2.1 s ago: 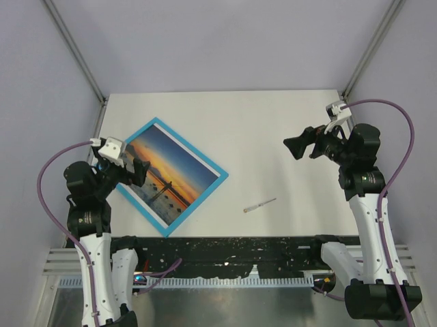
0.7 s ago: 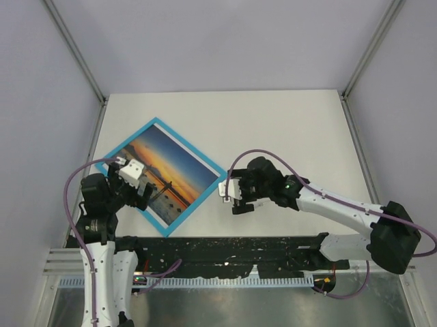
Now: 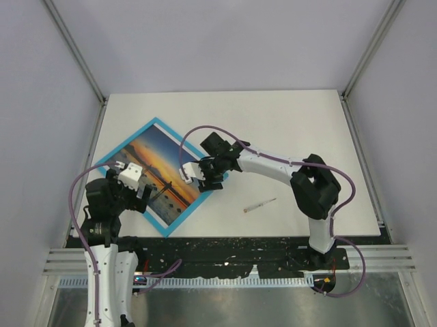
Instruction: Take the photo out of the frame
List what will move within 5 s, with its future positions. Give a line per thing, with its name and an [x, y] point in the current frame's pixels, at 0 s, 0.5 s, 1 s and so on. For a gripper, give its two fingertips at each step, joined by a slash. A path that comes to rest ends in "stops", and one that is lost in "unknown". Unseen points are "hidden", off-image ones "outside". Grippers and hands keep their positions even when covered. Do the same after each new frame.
blue picture frame with sunset photo: [161, 172] [161, 172] [161, 172] [161, 172] [162, 170] [167, 158] [169, 157] [169, 156] [168, 155] [167, 153] [167, 150]
robot's left gripper: [124, 183]/[148, 193] [124, 183]/[148, 193] [124, 183]/[148, 193] [128, 182]/[151, 194] [147, 182]/[165, 201] [162, 186]/[173, 209] [167, 188]/[174, 212] [169, 188]/[175, 212] [168, 188]/[172, 206] [166, 188]/[168, 194] [164, 187]/[167, 193]
robot's right gripper: [206, 191]/[200, 176] [211, 198]/[204, 185] [208, 196]/[204, 188] [208, 196]/[205, 190] [208, 197]/[206, 192] [206, 184]/[204, 179] [206, 186]/[204, 181] [205, 184]/[203, 180] [203, 182]/[201, 178] [201, 180]/[199, 175] [201, 178]/[199, 173]

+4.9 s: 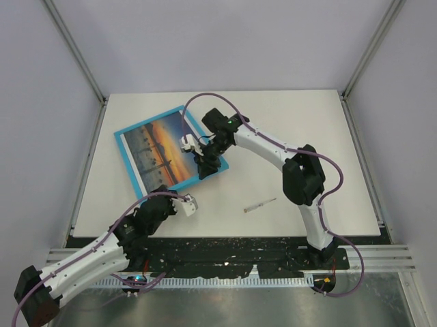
blue picture frame with sunset photo: [167, 150] [167, 150] [166, 147] [165, 143] [168, 141] [174, 140] [182, 143] [187, 147] stops
robot's left gripper: [164, 187]/[167, 193] [164, 187]/[166, 193] [162, 179]/[164, 185] [160, 174]/[162, 180] [157, 161]/[160, 166] [156, 149]/[159, 155] [161, 152]/[164, 159] [165, 154]/[167, 161] [166, 147]/[169, 154] stops
robot's right gripper: [200, 178]/[199, 173] [203, 177]/[200, 165] [219, 173]/[216, 158] [228, 170]/[226, 155] [238, 146]/[240, 128] [246, 135]/[249, 120] [233, 136]/[233, 124] [233, 138]/[231, 126] [235, 147]/[231, 134] [231, 141]/[229, 129] [230, 136]/[228, 129]

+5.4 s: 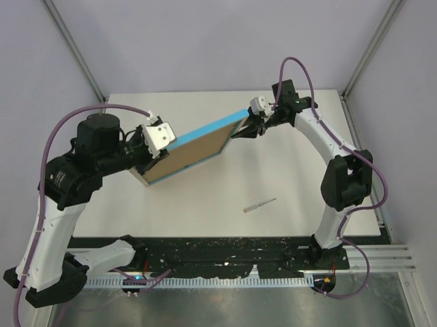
blue picture frame with sunset photo: [188, 148] [187, 146] [188, 145] [191, 143] [192, 144] [191, 145] [192, 145] [193, 144] [194, 141] [203, 147] [198, 146]
robot's left gripper: [165, 145]/[169, 152] [161, 137]/[167, 146] [154, 126]/[167, 142] [158, 129]/[169, 145] [161, 132]/[171, 148] [158, 133]/[169, 149] [156, 130]/[170, 152] [159, 127]/[168, 142] [164, 130]/[168, 138] [165, 123]/[171, 128] [157, 120]/[164, 121]
robot's right gripper: [231, 136]/[229, 130] [233, 133]/[232, 127] [235, 134]/[234, 127] [238, 127]/[237, 121] [240, 127]/[240, 120] [240, 129]/[239, 122] [241, 129]/[240, 122] [243, 128]/[242, 121] [243, 123]/[243, 116] [242, 104]/[243, 98] [242, 108]/[249, 92]

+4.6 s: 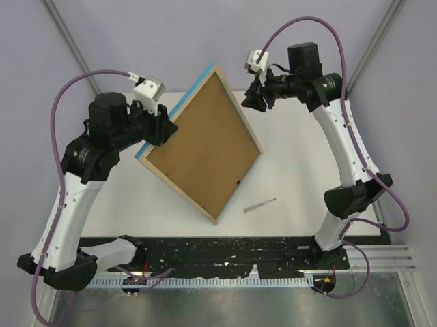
blue picture frame with sunset photo: [207, 149] [194, 141] [188, 134] [195, 136] [205, 140] [208, 143] [210, 144] [211, 149] [212, 153] stops
robot's left gripper: [170, 122]/[176, 125] [149, 119]/[156, 118] [134, 127]/[140, 124] [144, 131]/[149, 129] [153, 143]/[158, 141] [158, 149]/[163, 147] [159, 152]/[164, 149] [158, 155]/[164, 152] [153, 158]/[161, 155] [146, 160]/[162, 155] [137, 150]/[160, 147]
robot's right gripper: [242, 104]/[244, 95] [245, 114]/[253, 99] [262, 138]/[274, 127] [267, 151]/[279, 142] [269, 147]/[282, 139] [268, 156]/[282, 150] [269, 157]/[283, 151] [267, 158]/[281, 153] [266, 160]/[278, 155] [264, 161]/[277, 157] [262, 157]/[275, 154]

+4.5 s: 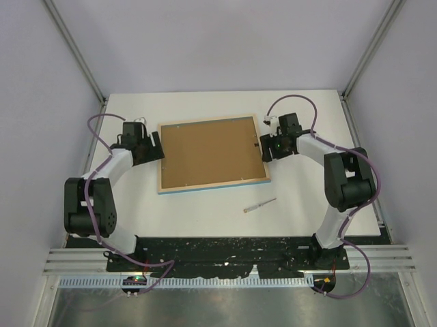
blue picture frame with sunset photo: [212, 153] [212, 153] [216, 156] [219, 158] [221, 159] stops
small clear-handled screwdriver: [259, 205] [259, 205] [259, 205] [259, 205] [259, 205] [259, 205] hidden hidden hidden hidden [256, 157]
robot's left gripper: [146, 160]/[162, 155] [135, 149]/[158, 146] [123, 154]/[148, 156] [118, 162]/[145, 165] [123, 166]/[149, 171] [121, 166]/[147, 171] [122, 166]/[147, 171] [122, 166]/[147, 171] [122, 166]/[147, 171] [130, 164]/[154, 172] [172, 150]/[188, 170]
robot's right gripper: [264, 160]/[276, 156] [262, 157]/[275, 154] [267, 162]/[276, 160] [273, 172]/[281, 169] [260, 163]/[267, 154] [249, 214]/[247, 203] [249, 219]/[247, 208] [249, 218]/[247, 206] [250, 218]/[248, 209] [245, 208]/[245, 206] [250, 136]/[251, 134]

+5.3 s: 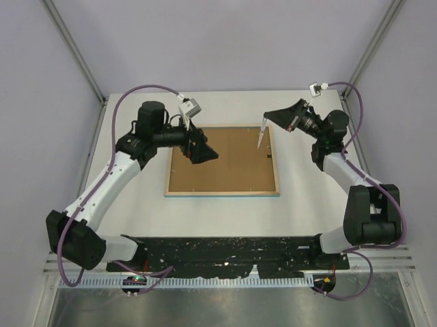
small clear-handled screwdriver: [262, 133] [254, 134] [250, 137] [247, 139] [241, 143] [236, 154] [233, 163] [232, 163] hidden hidden [245, 159]
robot's left gripper: [208, 140]/[218, 155] [236, 152]/[245, 160] [245, 155]/[251, 163] [248, 160]/[249, 161] [233, 163]/[234, 164] [221, 174]/[221, 174] [221, 180]/[221, 180] [221, 180]/[221, 180] [221, 180]/[221, 180] [220, 176]/[222, 184] [184, 145]/[196, 168]
robot's right gripper: [265, 114]/[265, 114] [261, 115]/[261, 114] [257, 117]/[257, 117] [254, 120]/[254, 120] [252, 128]/[254, 123] [238, 177]/[234, 163] [232, 174]/[231, 157] [225, 176]/[223, 161] [224, 171]/[223, 166] [224, 173]/[223, 170] [240, 162]/[240, 158]

